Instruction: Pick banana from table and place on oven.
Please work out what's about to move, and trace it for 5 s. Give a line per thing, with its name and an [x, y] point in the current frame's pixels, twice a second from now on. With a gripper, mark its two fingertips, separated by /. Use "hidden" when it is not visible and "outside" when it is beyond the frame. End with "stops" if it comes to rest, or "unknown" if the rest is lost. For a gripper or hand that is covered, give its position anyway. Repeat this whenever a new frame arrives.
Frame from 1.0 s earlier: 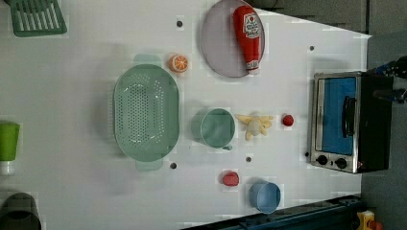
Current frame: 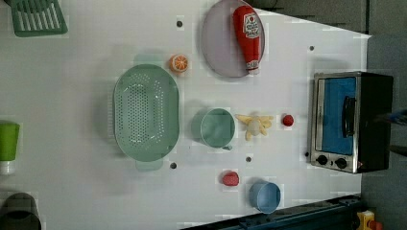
peeled toy banana: [254, 126] [254, 126] [254, 126] [254, 126] [255, 126] [274, 126] [295, 125] [396, 100] [398, 111] [377, 126] [378, 128]
black robot gripper: [373, 119]/[389, 148] [299, 122]/[315, 146] [268, 118]/[284, 138] [250, 119]/[267, 138] [250, 121]/[260, 130] [271, 121]/[281, 128] [294, 121]/[306, 128] outside [403, 106]/[405, 114] [379, 122]/[390, 127] [387, 121]/[396, 132]

